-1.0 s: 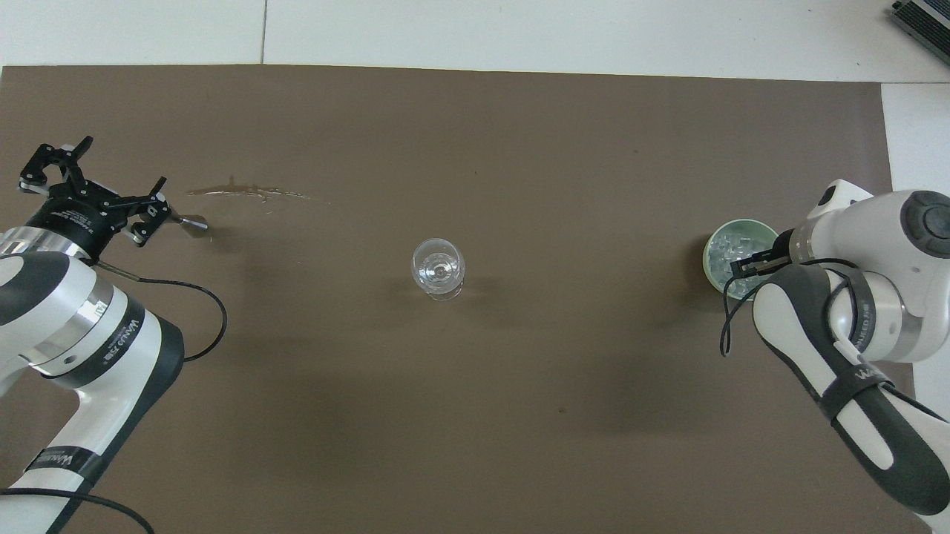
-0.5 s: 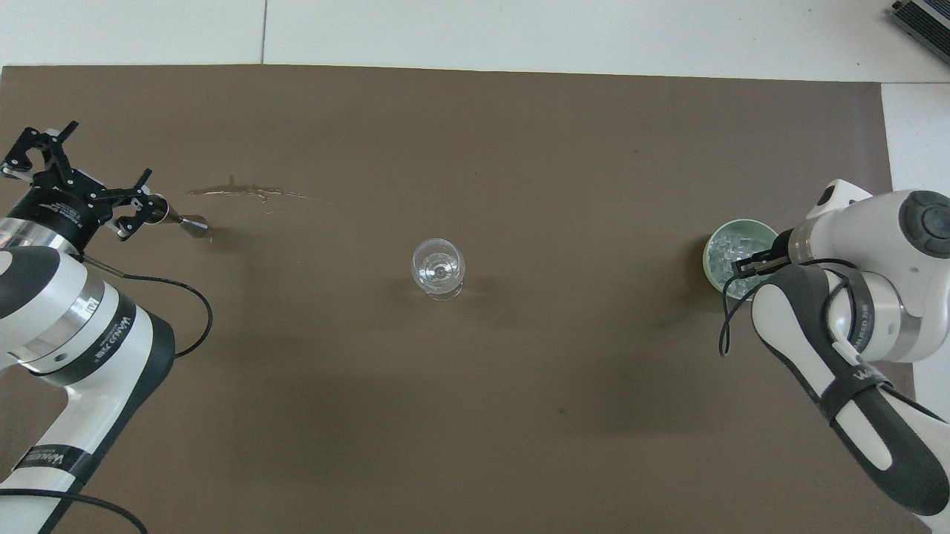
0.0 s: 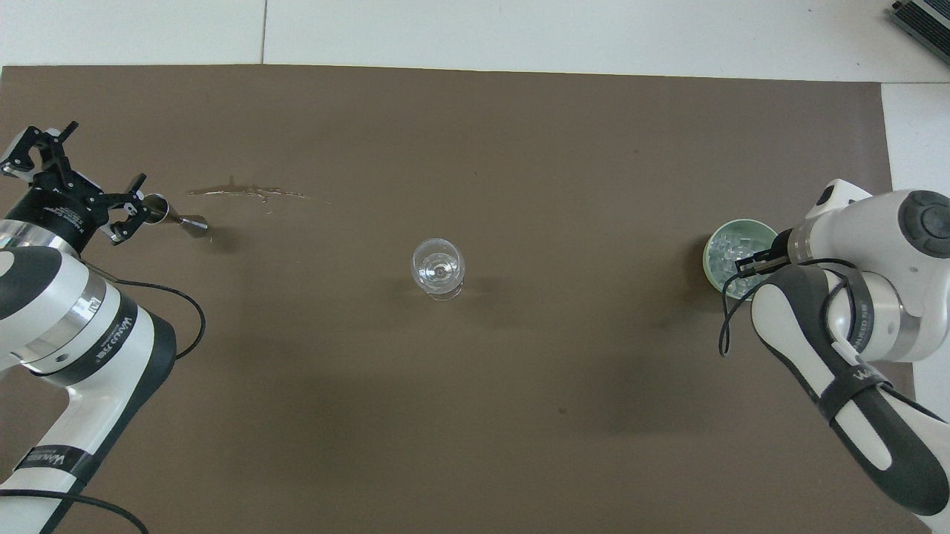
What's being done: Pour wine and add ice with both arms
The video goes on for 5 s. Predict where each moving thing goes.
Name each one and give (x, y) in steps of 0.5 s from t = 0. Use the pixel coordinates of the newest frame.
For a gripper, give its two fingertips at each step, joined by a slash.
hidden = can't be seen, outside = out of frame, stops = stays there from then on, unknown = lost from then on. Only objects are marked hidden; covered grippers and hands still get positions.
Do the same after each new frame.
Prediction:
robot's left gripper: (69, 124)/(134, 172) (66, 127)/(132, 174) (74, 127)/(136, 176) (87, 133)/(139, 185) (69, 119)/(109, 176) (53, 98)/(76, 156) (67, 92)/(71, 147) (103, 116)/(83, 160) (121, 135)/(83, 172) (124, 162)/(63, 188) (137, 214)/(63, 225)
robot's right gripper: (761, 260)/(741, 265) (759, 255)/(747, 259) (784, 237)/(771, 240) (781, 229)/(765, 229) (733, 239)/(717, 237) (642, 249)/(626, 244) (553, 244)/(538, 239) (476, 242)/(461, 237) (458, 254)/(444, 248) (449, 251)/(435, 246) (437, 262)/(423, 258)

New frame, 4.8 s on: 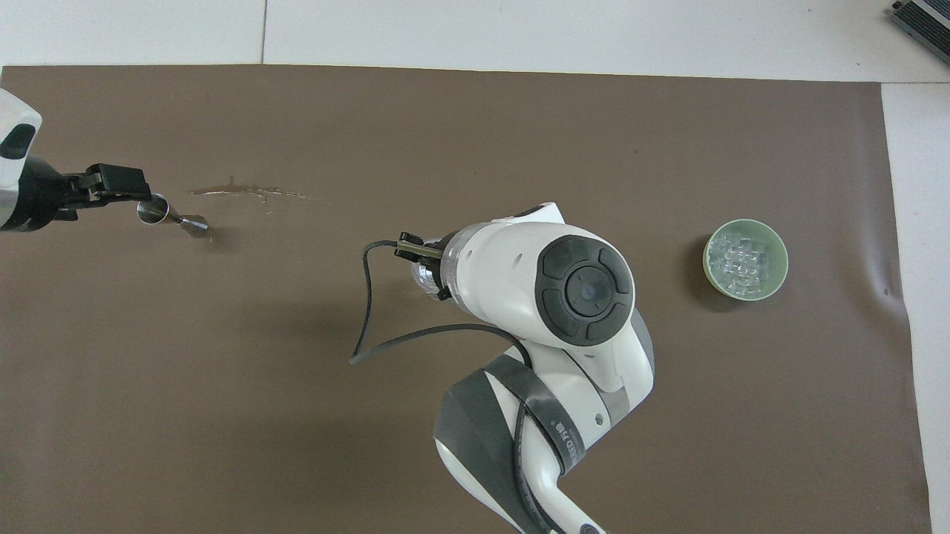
robot's left gripper: (143, 192)/(74, 210) (115, 236)/(34, 241) (78, 242)/outside (63, 239)/outside stops
robot's right gripper: (440, 259)/(426, 254) (439, 262)/(425, 258) (444, 257)/(423, 249) (454, 261)/(411, 244) (524, 222)/(462, 198) (654, 211)/(585, 186) (730, 223)/(656, 193) (844, 229)/(763, 206) (903, 249)/(819, 238) (922, 269)/(838, 266) (914, 272)/(831, 270)

